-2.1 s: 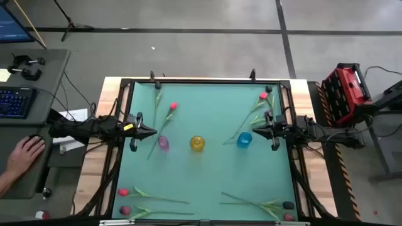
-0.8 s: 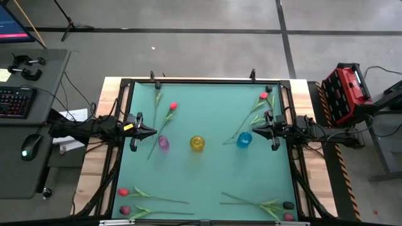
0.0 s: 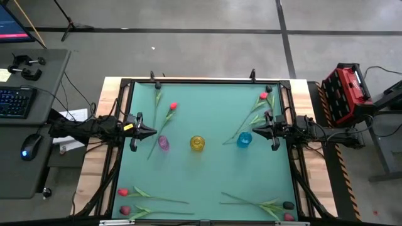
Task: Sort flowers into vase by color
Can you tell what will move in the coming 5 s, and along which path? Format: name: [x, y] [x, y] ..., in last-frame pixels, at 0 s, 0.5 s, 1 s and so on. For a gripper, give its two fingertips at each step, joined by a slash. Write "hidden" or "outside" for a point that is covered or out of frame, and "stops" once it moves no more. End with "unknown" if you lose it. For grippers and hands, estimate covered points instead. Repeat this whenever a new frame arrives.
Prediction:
dark purple tulip: [251, 125] [251, 125] [251, 125] [251, 125] [251, 125] [251, 125] [251, 125] [251, 125] [250, 122] [249, 106] [255, 98]
robot's right gripper: [252, 130]/[252, 130] [252, 130]/[252, 130] [252, 130]/[252, 130] [259, 111]/[259, 111] [267, 93]/[267, 93] [250, 76]/[250, 76] [250, 112]/[257, 114] [250, 120]/[258, 126] [251, 122]/[255, 125] [245, 97]/[245, 97] [249, 103]/[249, 103]

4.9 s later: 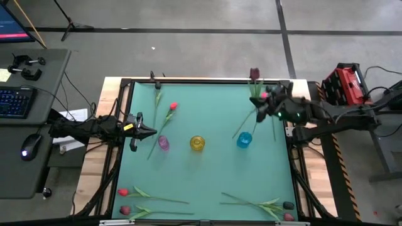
dark purple tulip: [256, 97] [254, 102] [252, 105] [248, 109] [241, 119] [231, 133] [229, 131] stops
robot's right gripper: [250, 99]/[250, 99] [249, 104]/[249, 104] [245, 109]/[245, 109] [243, 111]/[243, 111] [240, 124]/[242, 119] [254, 142]/[256, 129] [265, 161]/[264, 151] [259, 193]/[265, 186] [253, 216]/[267, 214] [259, 210]/[272, 205] [262, 212]/[270, 206]

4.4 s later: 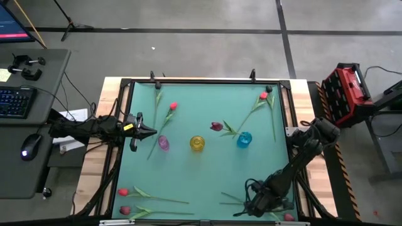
dark purple tulip: [262, 207] [262, 207] [262, 208] [248, 201] [223, 185] [198, 151] [204, 147] [223, 144] [223, 133] [206, 130] [204, 130]
robot's left gripper: [157, 132]/[157, 132] [157, 132]/[157, 132] [157, 132]/[157, 132] [157, 132]/[157, 132] [157, 132]/[157, 132] [157, 132]/[157, 132] [157, 132]/[157, 132] [144, 107]/[144, 107] [139, 100]/[139, 100] [168, 107]/[168, 111] [189, 111]/[186, 123]
robot's right gripper: [257, 213]/[271, 209] [262, 211]/[271, 205] [261, 213]/[268, 208] [262, 210]/[263, 209] [218, 194]/[218, 194] [176, 151]/[176, 151] [201, 154]/[201, 154] [226, 156]/[226, 156] [218, 132]/[218, 132] [203, 126]/[203, 126] [200, 143]/[200, 143]

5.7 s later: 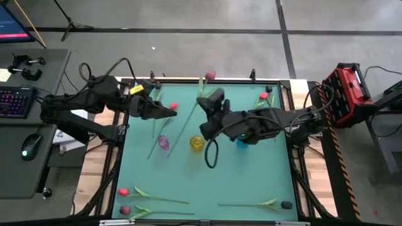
dark purple tulip: [193, 107] [188, 102] [188, 102] [187, 101] [179, 83] [184, 72] [196, 76] [199, 77] [212, 76] [231, 84] [249, 98]
robot's left gripper: [176, 113]/[172, 112] [182, 117]/[179, 113] [191, 117]/[189, 114] [189, 111]/[189, 111] [181, 92]/[181, 92] [189, 92]/[189, 92] [198, 88]/[198, 88] [204, 92]/[204, 92] [199, 90]/[199, 93] [162, 79]/[163, 86] [165, 87]/[165, 93]
robot's right gripper: [198, 99]/[198, 99] [190, 97]/[190, 97] [189, 97]/[189, 97] [189, 98]/[189, 98] [197, 98]/[199, 87] [209, 98]/[213, 85] [197, 89]/[200, 77] [193, 87]/[195, 79] [199, 83]/[199, 82] [254, 85]/[254, 85] [252, 106]/[252, 106]

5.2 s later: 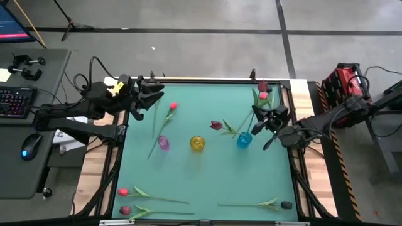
dark purple tulip: [256, 104] [254, 105] [250, 109] [245, 116] [242, 120] stops
dark purple tulip: [151, 212] [151, 212] [151, 212] [151, 212] [151, 212] [151, 212] [151, 212] [151, 212] [152, 212] [158, 201] [169, 161]
robot's left gripper: [164, 86]/[164, 92] [164, 85]/[163, 91] [164, 85]/[163, 91] [163, 85]/[162, 91] [161, 89]/[160, 95] [157, 166]/[155, 170] [147, 210]/[147, 216] [149, 210]/[149, 216] [149, 209]/[149, 212] [151, 207]/[151, 207] [172, 161]/[172, 161]
robot's right gripper: [253, 106]/[253, 106] [254, 102]/[254, 102] [248, 107]/[248, 107] [241, 117]/[247, 110] [248, 126]/[252, 115] [247, 129]/[251, 118] [248, 133]/[250, 121] [248, 136]/[251, 123] [248, 136]/[250, 124] [250, 137]/[249, 125] [252, 140]/[244, 127]

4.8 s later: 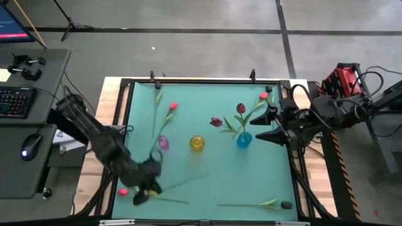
dark purple tulip: [164, 190] [177, 119] [190, 132] [192, 128] [192, 127] [197, 122] [208, 114] [270, 96] [264, 124] stops
robot's left gripper: [162, 189]/[162, 189] [177, 124]/[177, 124] [192, 129]/[192, 129] [193, 123]/[193, 123] [193, 123]/[193, 123] [194, 118]/[193, 117] [181, 96]/[179, 97] [174, 106]/[174, 110] [170, 106]/[168, 109] [152, 95]/[148, 99] [153, 96]/[149, 100]
robot's right gripper: [255, 137]/[249, 124] [229, 138]/[225, 118] [198, 118]/[202, 101] [194, 119]/[195, 109] [189, 118]/[189, 116] [191, 113]/[191, 113] [207, 100]/[207, 100] [266, 91]/[266, 91] [260, 121]/[260, 121] [258, 120]/[258, 120] [257, 120]/[257, 120]

